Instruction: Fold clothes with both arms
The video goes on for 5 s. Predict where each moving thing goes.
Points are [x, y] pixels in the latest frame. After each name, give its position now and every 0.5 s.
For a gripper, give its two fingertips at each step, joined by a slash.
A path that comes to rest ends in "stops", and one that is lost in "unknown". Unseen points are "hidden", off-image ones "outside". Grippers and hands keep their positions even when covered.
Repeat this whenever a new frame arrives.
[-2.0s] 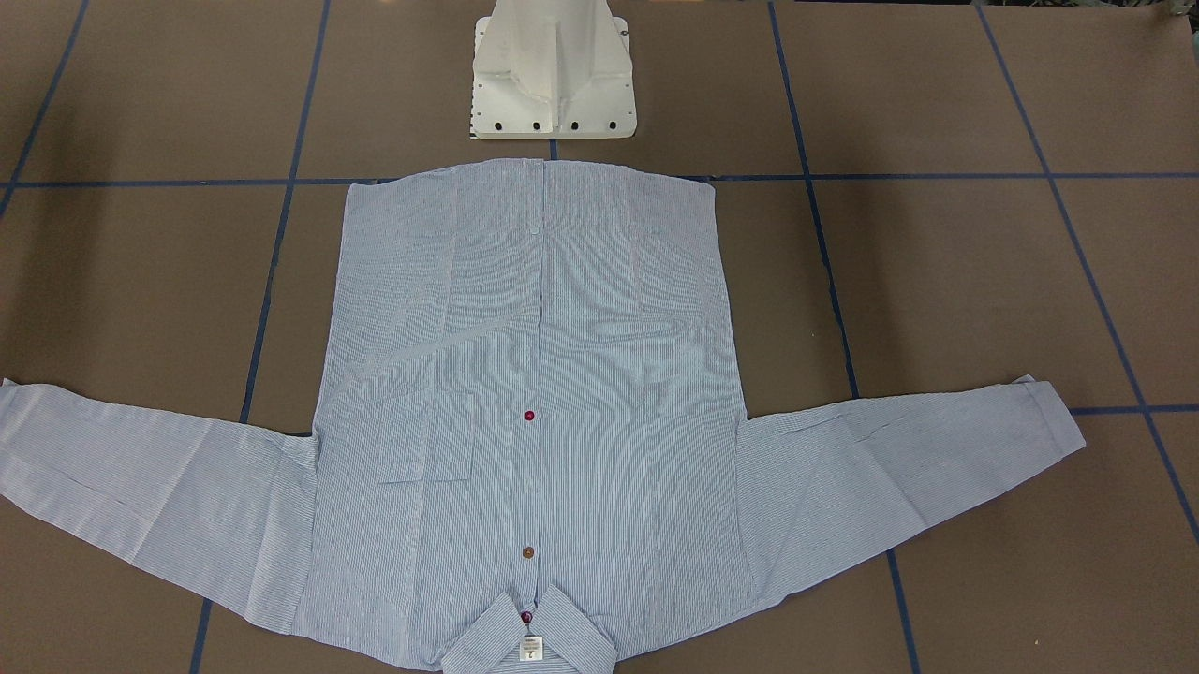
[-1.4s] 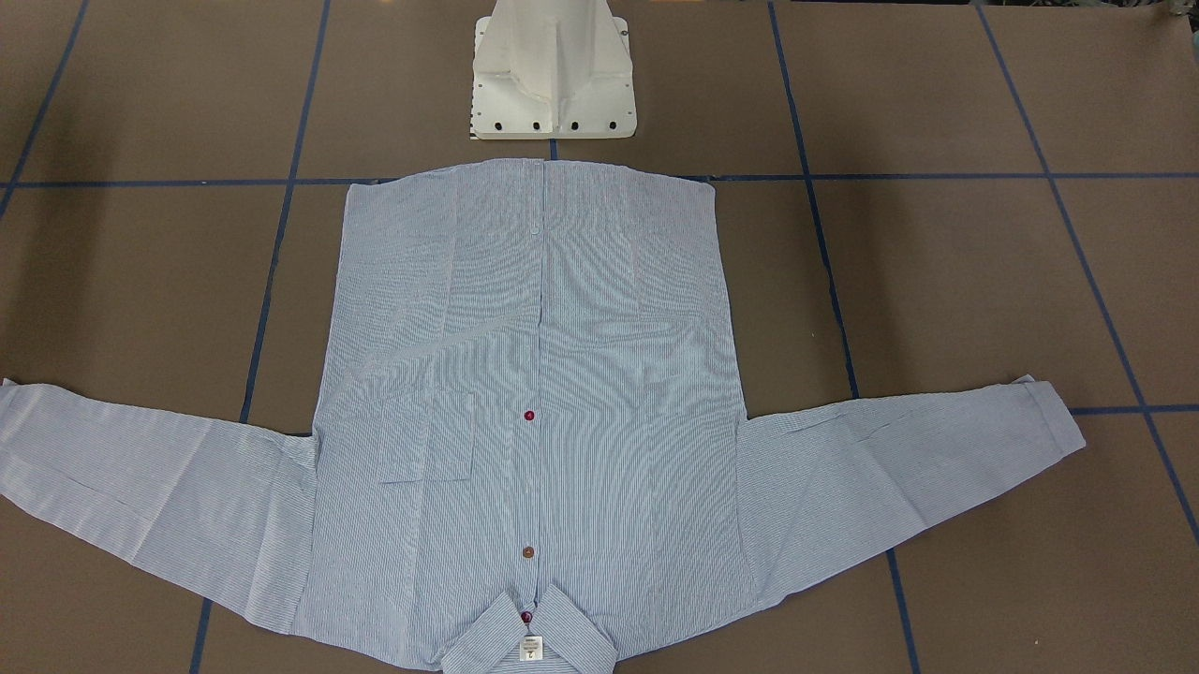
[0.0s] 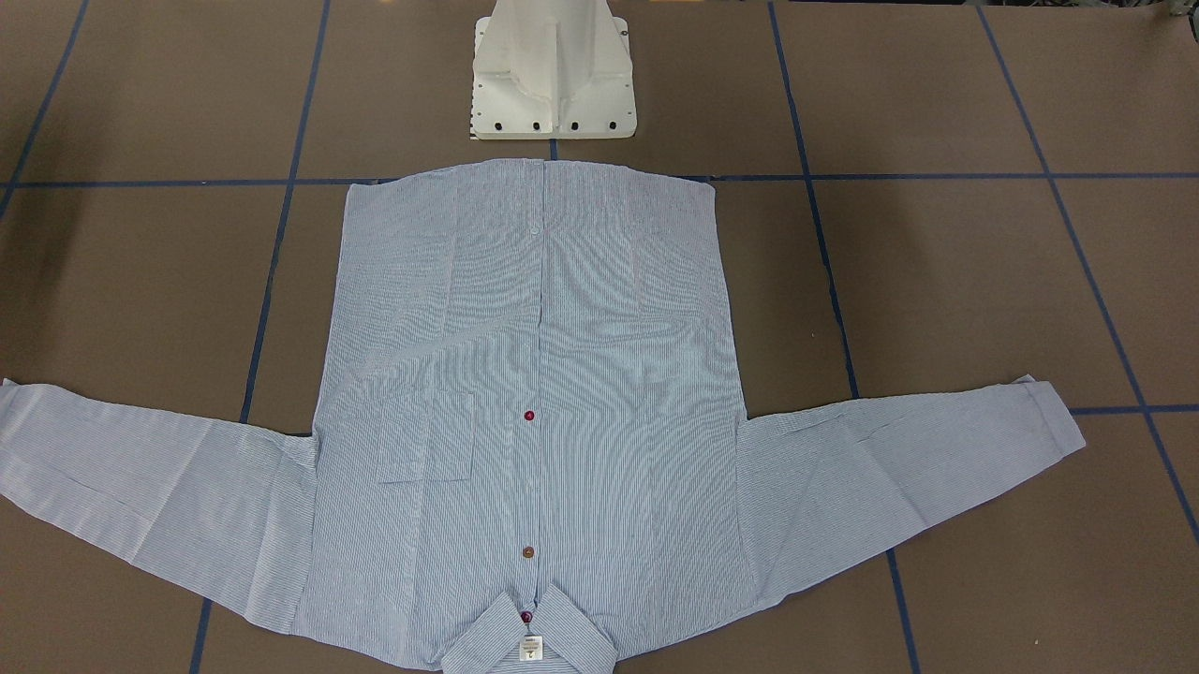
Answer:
robot's right gripper: outside outside [15, 372]/outside [21, 385]/outside [35, 382]/outside [36, 381]/outside [31, 381]/outside [25, 382]/outside [18, 386]/outside [12, 388]/outside outside

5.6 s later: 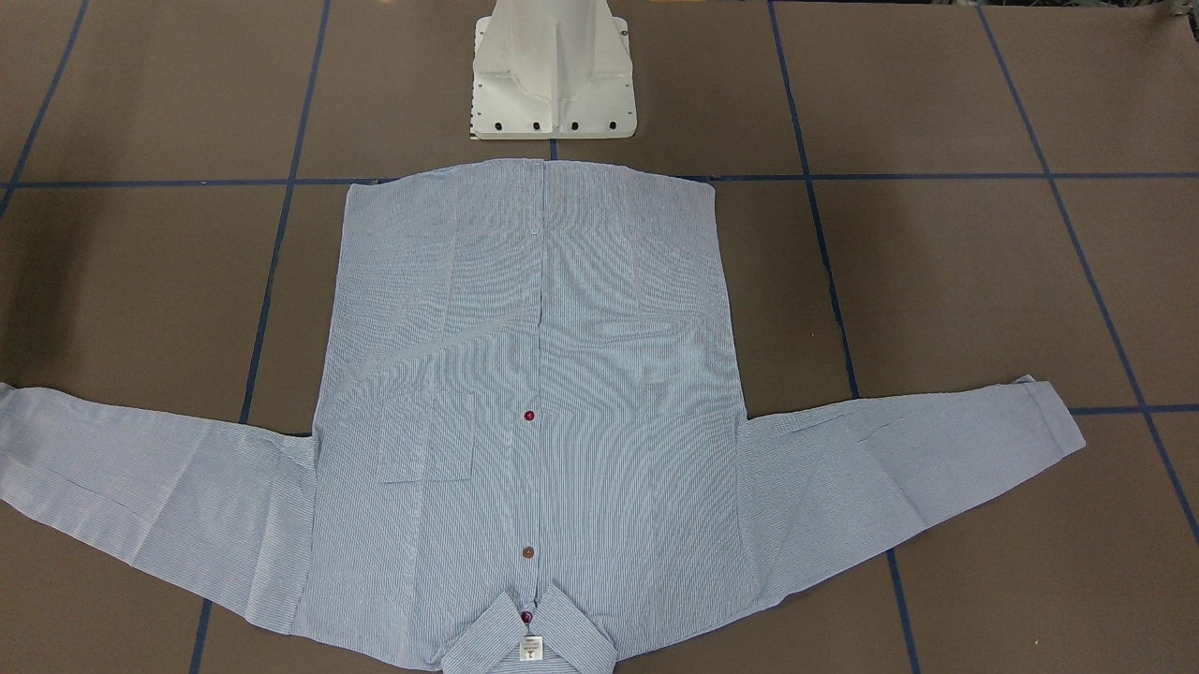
light blue striped shirt: [530, 427] [530, 427] [530, 427] [530, 427] [530, 427] [534, 426] [539, 426] [545, 425] [562, 425] [576, 425] [578, 424]
robot's right gripper: outside outside [9, 400]/outside [11, 399]/outside [6, 399]/outside outside [22, 395]/[22, 395] [150, 384]/[149, 384] [392, 378]/[391, 379] [523, 391]/[522, 391] [574, 419]/[573, 420]

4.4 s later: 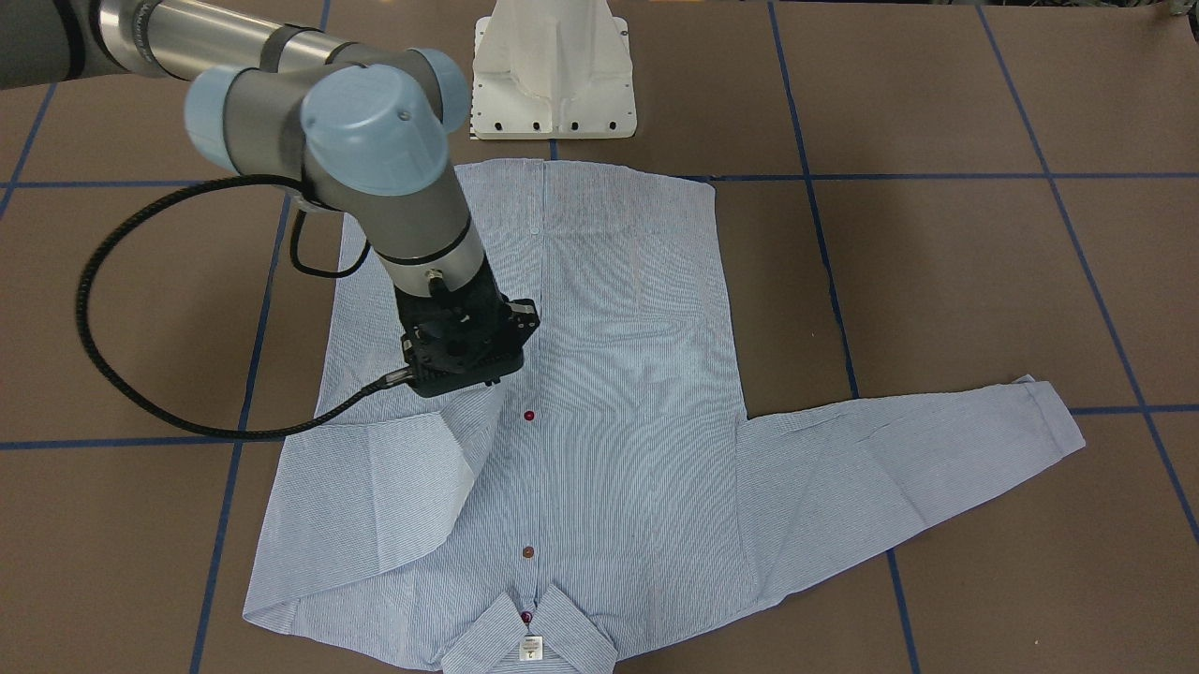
robot's left gripper: outside outside outside outside outside outside outside outside/[1197, 283] [1165, 327]/[1102, 331] [1130, 381]/[1074, 391] [1099, 402]/[1048, 410]
robot's right gripper: [494, 380]/[494, 380] [569, 416]/[568, 416] [594, 426]/[593, 426] [622, 425]/[621, 426] [642, 419]/[641, 419] [658, 409]/[647, 414] [693, 390]/[640, 413] [662, 375]/[588, 396] [491, 366]/[406, 380] [287, 347]/[190, 370] [231, 335]/[133, 364]

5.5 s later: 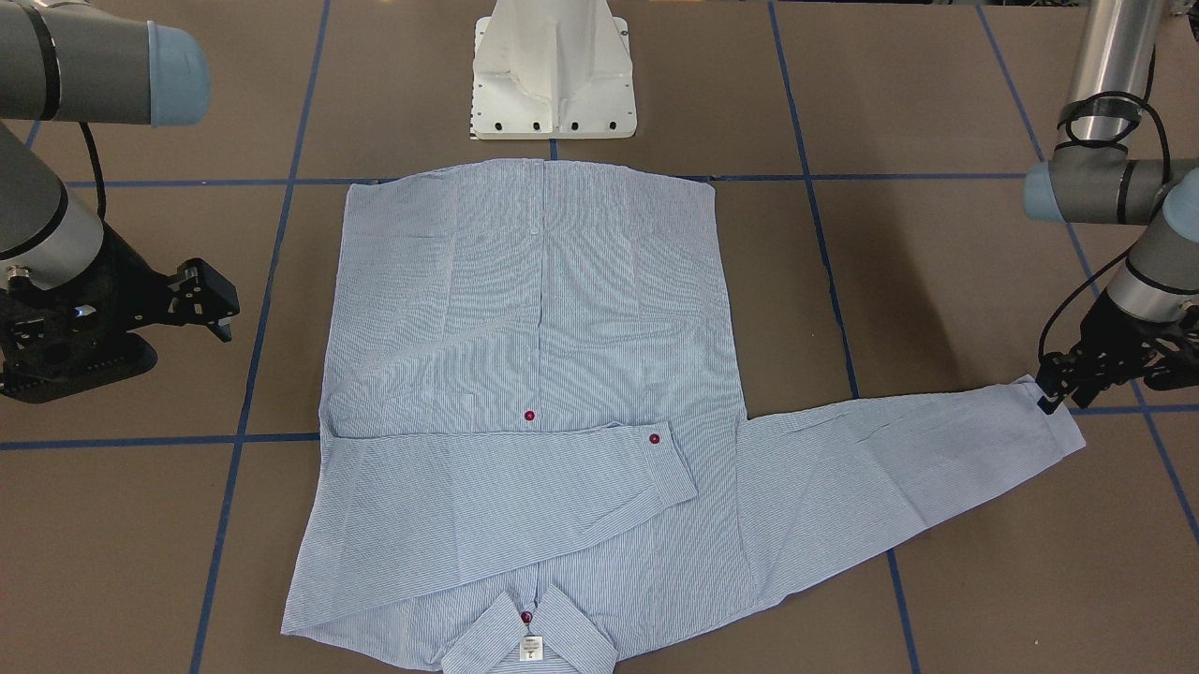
light blue striped shirt: [585, 423] [585, 423] [585, 423] [585, 423] [585, 423] [585, 423] [585, 423] [585, 421] [573, 421] [559, 420] [546, 419]
robot's left gripper: [1076, 405]/[1043, 411] [1075, 404]/[1044, 409] [1077, 402]/[1048, 407] [1074, 403]/[1050, 407] [1071, 404]/[1050, 408] [1060, 406]/[1049, 408] [1051, 407]/[1051, 407] [1042, 400]/[1041, 400] [992, 393]/[992, 393] [812, 394]/[812, 394] [678, 410]/[678, 410]
robot's right gripper: [224, 335]/[128, 363] [228, 335]/[132, 363] [233, 335]/[137, 363] [237, 334]/[142, 362] [238, 335]/[142, 362] [238, 334]/[142, 362] [234, 335]/[137, 363] [208, 332]/[109, 359] [161, 306]/[60, 328] [105, 307]/[3, 322] [92, 308]/outside

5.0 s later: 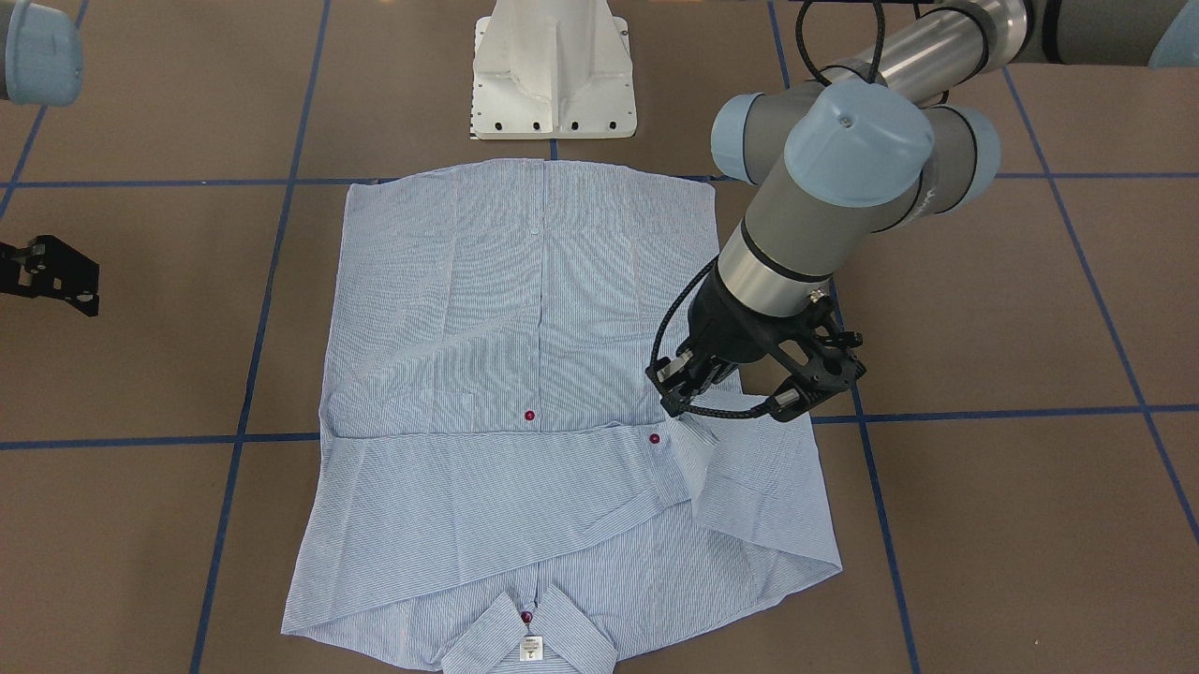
robot's left gripper: [670, 411]/[670, 411] [575, 423]/[574, 423] [521, 406]/[521, 406] [505, 403]/[505, 403] [468, 382]/[468, 383] [440, 364]/[440, 364] [418, 344]/[395, 347] [471, 335]/[406, 336] [580, 335]/[521, 338] [682, 286]/[621, 282] [723, 256]/[658, 251]
robot's right gripper: [92, 308]/outside [94, 306]/outside [96, 306]/outside [98, 308]/outside [103, 310]/[3, 323] [103, 305]/[3, 319] [104, 304]/[4, 318] [112, 300]/[15, 314] [176, 266]/[90, 280] [288, 246]/[219, 254] [314, 208]/[256, 217]

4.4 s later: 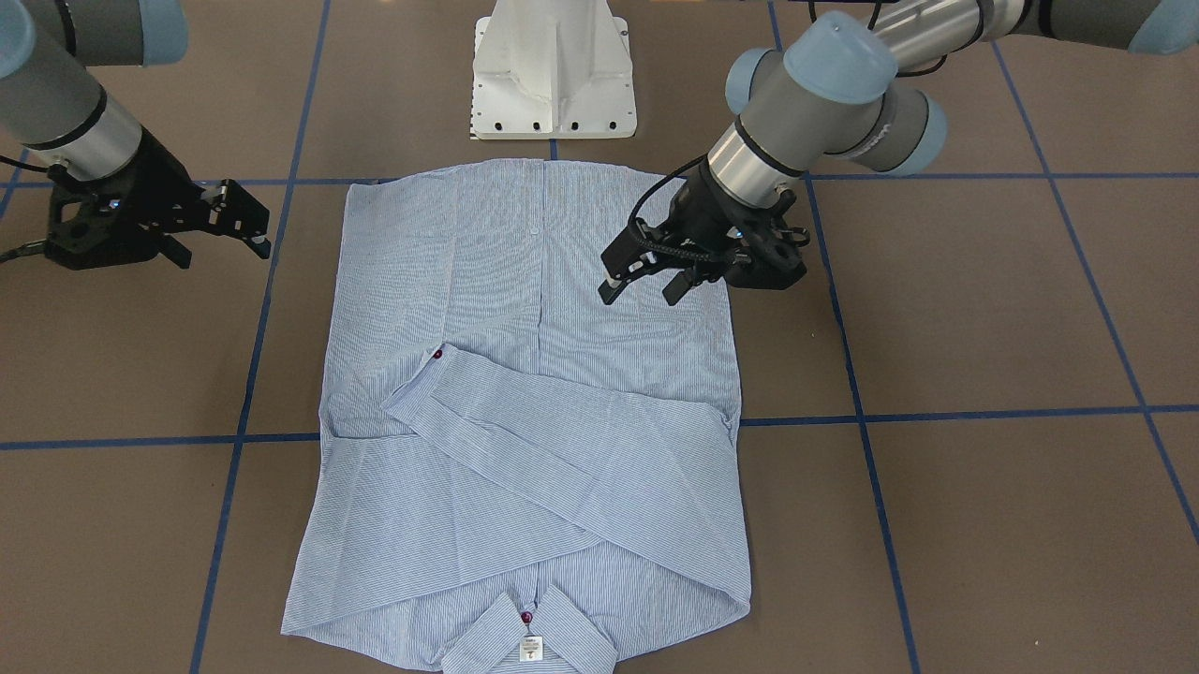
robot's left gripper: [661, 303]/[602, 301] [717, 259]/[653, 254] [732, 249]/[669, 243] [742, 244]/[679, 239] [746, 241]/[684, 236] [746, 239]/[684, 233] [746, 236]/[684, 229] [747, 236]/[685, 229] [747, 236]/[685, 229] [747, 235]/[685, 229] [761, 228]/[699, 221]
robot's right gripper: [264, 253]/[191, 263] [308, 218]/[247, 228] [351, 189]/[295, 195] [376, 181]/[320, 183] [398, 181]/[341, 180] [392, 179]/[334, 178] [387, 183]/[334, 181] [378, 186]/[335, 184] [373, 189]/[333, 186] [368, 190]/[338, 188] [355, 189]/[355, 189]

